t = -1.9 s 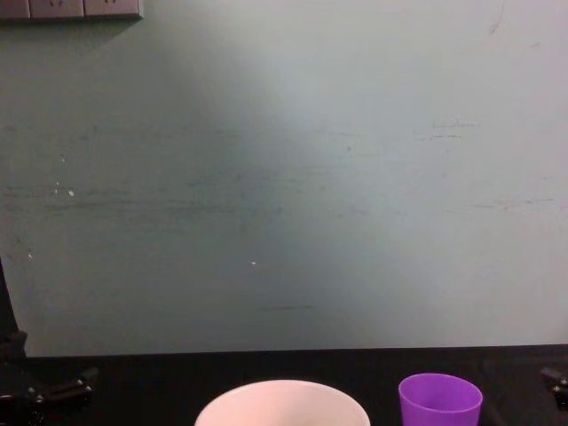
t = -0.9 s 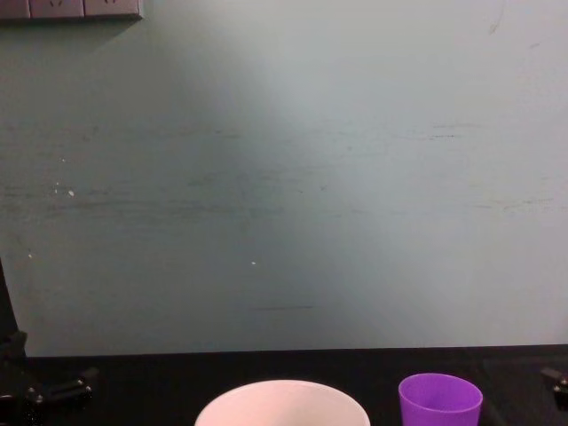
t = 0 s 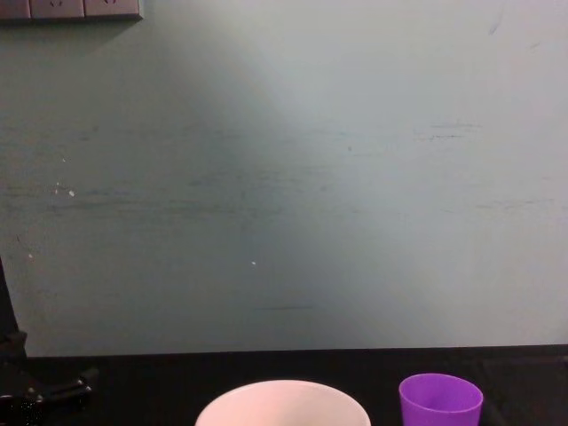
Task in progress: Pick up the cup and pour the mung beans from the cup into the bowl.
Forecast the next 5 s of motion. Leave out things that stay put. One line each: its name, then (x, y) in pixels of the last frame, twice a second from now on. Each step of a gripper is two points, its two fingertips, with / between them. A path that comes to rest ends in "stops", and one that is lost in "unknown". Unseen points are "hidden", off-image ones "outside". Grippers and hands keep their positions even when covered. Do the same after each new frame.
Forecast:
robot's right gripper: outside outside outside outside/(520, 419) outside/(481, 409) outside/(466, 397) outside/(459, 398) outside/(464, 394) (403, 424)/(454, 389) outside/(452, 391) (406, 421)/(445, 394)

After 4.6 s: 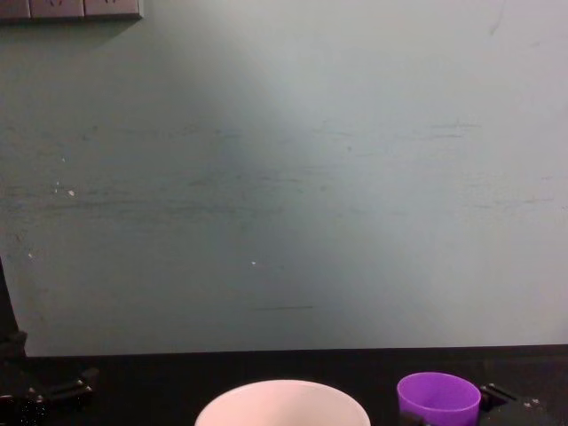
purple plastic cup: (437, 422) (433, 422) (433, 422) (449, 383) (468, 307) (482, 219) (485, 195) stops
robot's right gripper: (402, 424)/(450, 391) (406, 421)/(445, 394) (407, 420)/(444, 394) (408, 400)/(446, 376) (439, 278)/(480, 263) (453, 177)/(495, 166) (454, 170)/(497, 160) stops

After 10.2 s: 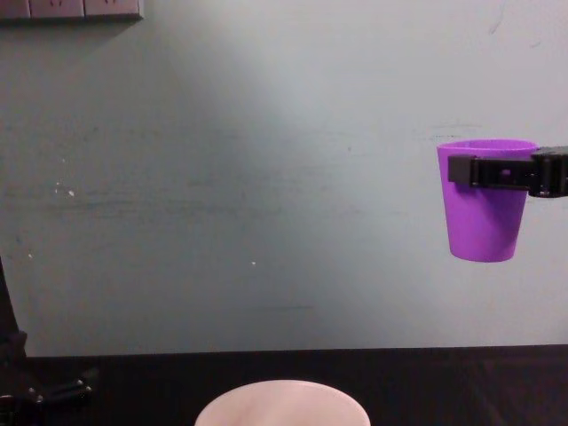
purple plastic cup: (485, 198) (485, 198) (485, 198) (485, 198) (485, 198) (485, 198) (485, 198) (485, 198) (477, 199) (428, 218) (397, 265)
robot's right gripper: (454, 172)/(496, 162) (454, 172)/(496, 162) (454, 172)/(496, 162) (454, 172)/(496, 162) (454, 172)/(496, 162) (454, 172)/(496, 162) (454, 172)/(496, 162) (454, 172)/(496, 162) (454, 172)/(496, 162) (394, 193)/(435, 182) (363, 252)/(401, 224)

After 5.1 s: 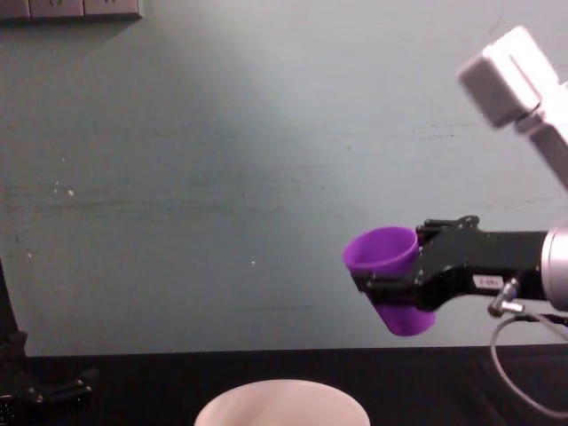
purple plastic cup: (392, 280) (380, 300) (368, 309) (359, 314) (353, 319) (348, 324) (347, 328) (346, 328) (345, 325) (343, 315) (351, 309)
mung beans: hidden hidden hidden hidden hidden (344, 342) (336, 351) (324, 367) (321, 374) hidden hidden
robot's right gripper: (362, 277)/(396, 239) (362, 325)/(379, 265) (350, 339)/(357, 273) (341, 347)/(342, 280) (337, 352)/(332, 284) (339, 356)/(328, 290) (339, 358)/(323, 294) (341, 360)/(320, 299) (342, 359)/(317, 301) (341, 347)/(311, 295) (346, 336)/(322, 279)

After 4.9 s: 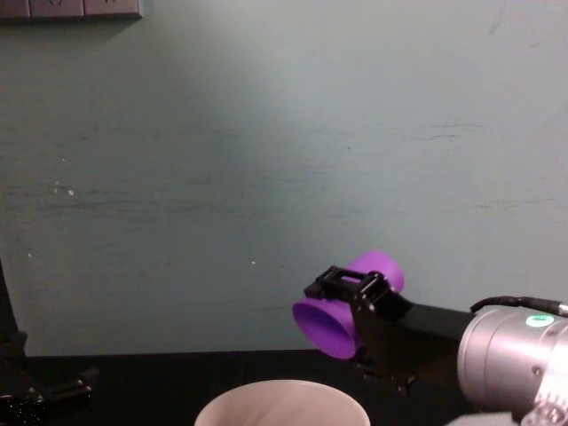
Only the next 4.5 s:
purple plastic cup: (346, 306) (371, 322) (395, 339) (408, 343) (415, 339) (428, 351) (426, 372) (423, 385) (421, 395) (424, 404)
robot's right gripper: (344, 339)/(316, 286) (375, 305)/(384, 240) (379, 315)/(417, 284) (380, 339)/(418, 313) (380, 339)/(417, 312) (406, 336)/(440, 311) (396, 357)/(430, 339) (397, 364)/(435, 346) (392, 384)/(430, 362) (398, 394)/(436, 371)

